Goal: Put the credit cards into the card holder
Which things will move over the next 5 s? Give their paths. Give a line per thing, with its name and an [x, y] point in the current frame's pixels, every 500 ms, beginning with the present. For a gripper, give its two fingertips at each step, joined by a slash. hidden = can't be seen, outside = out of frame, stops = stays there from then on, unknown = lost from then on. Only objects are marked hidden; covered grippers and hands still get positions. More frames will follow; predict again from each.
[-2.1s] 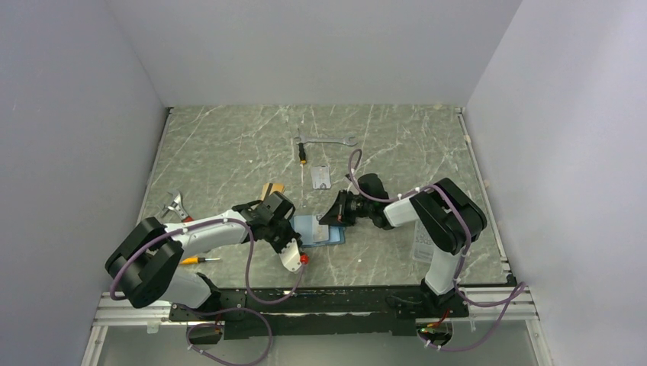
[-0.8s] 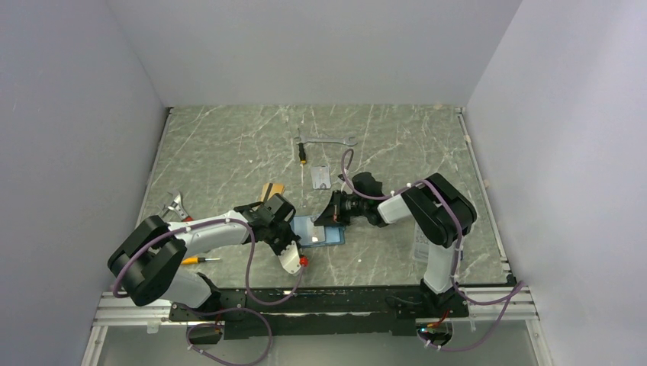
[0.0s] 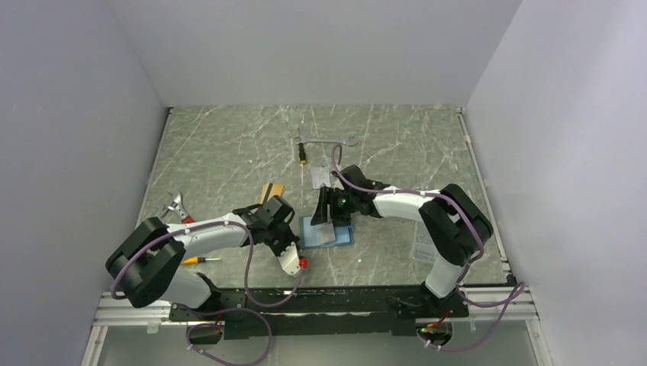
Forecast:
robot's left gripper: [293, 239]/[293, 239] [299, 235]/[299, 235] [306, 239]/[306, 239] [308, 240]/[308, 240] [307, 241]/[307, 241] [307, 241]/[307, 241] [305, 239]/[305, 239] [294, 223]/[290, 228] [296, 232]/[294, 235] stops
robot's right gripper: [313, 223]/[326, 225] [312, 225]/[327, 227] [313, 224]/[325, 227] [313, 224]/[325, 228] [324, 228]/[338, 231] [324, 233]/[337, 235] [315, 235]/[328, 236] [326, 230]/[329, 231] [332, 228]/[332, 228] [325, 232]/[325, 232] [321, 234]/[321, 234]

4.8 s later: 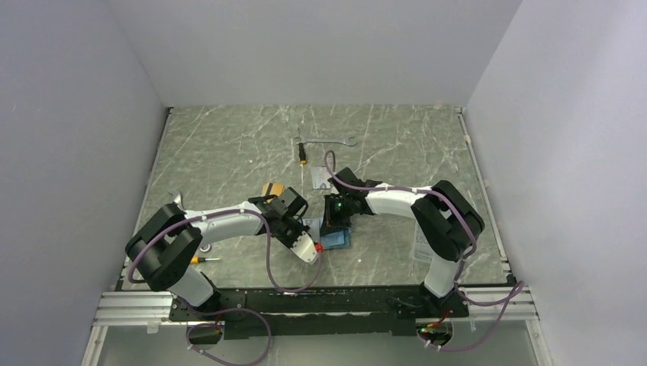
robot's left gripper: [295, 234]/[295, 235] [294, 234]/[293, 235] [298, 223]/[297, 225] [326, 193]/[326, 199] [350, 188]/[351, 191] [355, 190]/[357, 192] stops
robot's right gripper: [320, 234]/[320, 234] [324, 233]/[324, 233] [326, 229]/[328, 230] [374, 184]/[382, 190] [384, 184]/[389, 188] [379, 186]/[384, 191] [381, 187]/[386, 192] [379, 185]/[383, 190] stops

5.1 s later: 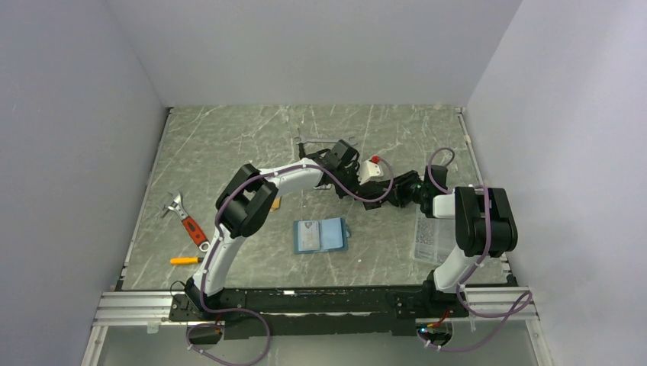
black credit card: [369, 192] [369, 192] [369, 192] [365, 188] [340, 179] [321, 188] [301, 198] [296, 200] [294, 195] [289, 192] [287, 191]
robot's left gripper: [354, 195]/[354, 195] [354, 196]/[354, 196] [354, 196]/[354, 196] [348, 196]/[348, 198] [312, 160]/[316, 177] [301, 195]/[294, 208] [297, 200]/[293, 206] [296, 203]/[296, 203] [293, 195]/[293, 195] [289, 196]/[289, 196] [288, 190]/[284, 197]
robot's right gripper: [378, 183]/[380, 191] [380, 181]/[381, 191] [366, 179]/[369, 185] [367, 187]/[367, 187] [340, 173]/[340, 173] [304, 190]/[304, 190] [298, 192]/[298, 192] [294, 192]/[299, 189] [303, 186]/[306, 185] [292, 184]/[294, 184] [287, 188]/[287, 188]

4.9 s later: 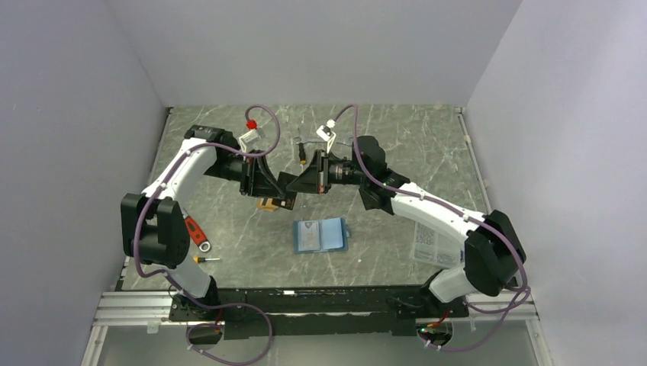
black credit card: [285, 191] [302, 194] [323, 209] [345, 224] [350, 227] [350, 227] [349, 228] [350, 227] [350, 228] [348, 230] [347, 233]
robot's left gripper: [287, 194]/[286, 195] [285, 170]/[283, 187] [278, 185]/[290, 210] [289, 205]/[300, 225] [292, 213]/[299, 229] stops
robot's right gripper: [287, 188]/[287, 188] [312, 186]/[313, 186] [346, 223]/[346, 223] [351, 225]/[352, 225] [350, 225]/[350, 225] [352, 224]/[352, 224] [351, 224]/[351, 224] [349, 227]/[349, 227] [352, 222]/[352, 222] [350, 227]/[350, 227] [349, 231]/[349, 231]

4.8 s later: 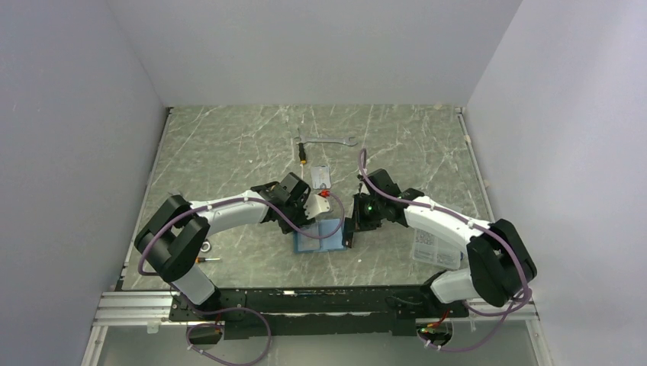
black credit card: [348, 233] [344, 234] [340, 229] [329, 231] [324, 233] stops
robot's left gripper: [292, 217]/[295, 228] [292, 218]/[295, 228] [291, 219]/[294, 229] [291, 218]/[293, 228] [291, 212]/[293, 222] [300, 225]/[301, 235] [296, 228]/[296, 237] [294, 228]/[295, 237] stops
robot's right gripper: [349, 230]/[350, 230] [346, 231]/[346, 231] [342, 227]/[343, 227] [331, 226]/[331, 226] [322, 234]/[322, 234] stops

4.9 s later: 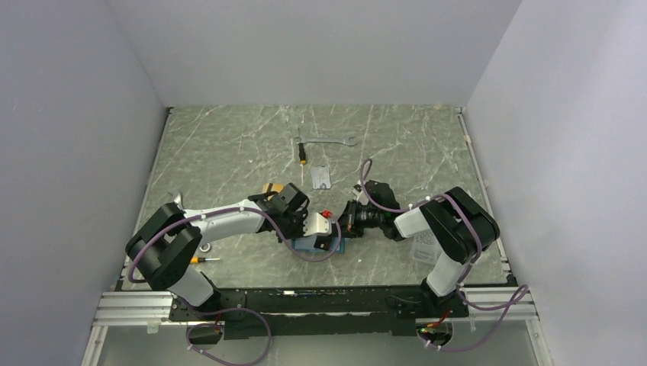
robot's left gripper: [294, 233]/[294, 236] [294, 234]/[294, 235] [294, 235]/[294, 235] [294, 235]/[294, 235] [294, 235]/[294, 235] [294, 235]/[294, 235] [294, 235]/[294, 235] [291, 233]/[291, 233] [308, 235]/[308, 235] [310, 240]/[310, 240] [310, 239]/[310, 239]

